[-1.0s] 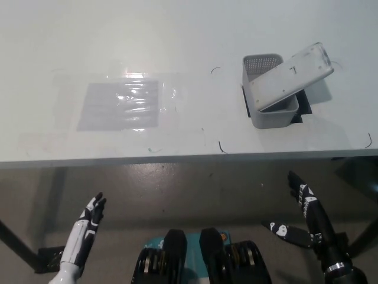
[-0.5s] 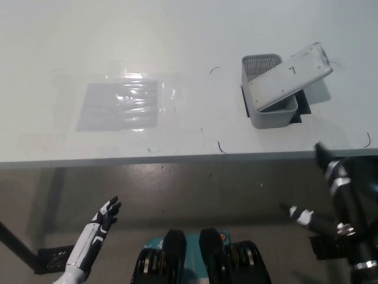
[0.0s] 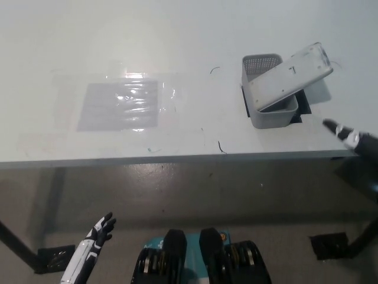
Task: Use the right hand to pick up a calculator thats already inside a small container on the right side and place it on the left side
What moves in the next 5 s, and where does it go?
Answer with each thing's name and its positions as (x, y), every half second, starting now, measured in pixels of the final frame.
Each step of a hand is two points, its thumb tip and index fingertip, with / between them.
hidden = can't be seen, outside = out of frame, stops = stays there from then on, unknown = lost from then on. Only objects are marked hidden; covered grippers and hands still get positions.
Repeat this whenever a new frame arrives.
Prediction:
white calculator: (291, 77) (291, 77) (291, 77) (291, 77) (291, 77) (291, 77) (291, 77) (292, 75) (296, 67) (304, 50) hidden
left hand: (110, 214)/(115, 220) (103, 218)/(107, 224) (101, 220)/(106, 226) (98, 223)/(103, 229) (97, 224)/(101, 230) (95, 224)/(100, 230) (93, 224)/(98, 230) (94, 223)/(98, 229) (94, 221)/(98, 227) stops
right hand: (324, 122)/(372, 74) (342, 49)/(377, 9) (327, 32)/(372, 0) (321, 29)/(360, 0) (309, 33)/(346, 6) (298, 49)/(332, 24) (291, 61)/(323, 35) (294, 63)/(322, 41) (315, 54)/(328, 47) (332, 38)/(339, 40) (346, 0)/(351, 0)

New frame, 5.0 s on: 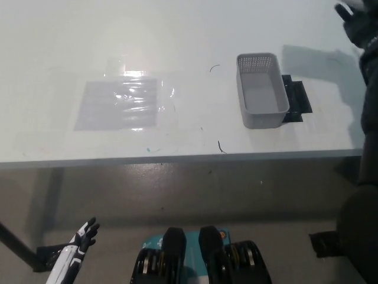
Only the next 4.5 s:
white calculator: hidden hidden (185, 51) (158, 76) (157, 83) (161, 100) (163, 105) stops
left hand: (94, 219)/(99, 225) (94, 218)/(99, 224) (99, 218)/(103, 224) (103, 211)/(108, 217) (106, 206)/(110, 212) (108, 203)/(111, 208) (109, 204)/(112, 210) (108, 209)/(112, 215) (109, 215)/(112, 221) (112, 221)/(115, 228)
right hand: (346, 0)/(351, 0) outside (210, 25)/(208, 15) (171, 60)/(182, 39) (168, 68)/(167, 54) (179, 68)/(194, 35) (194, 36)/(216, 0) outside (293, 94)/(322, 39) (367, 188)/(377, 154)

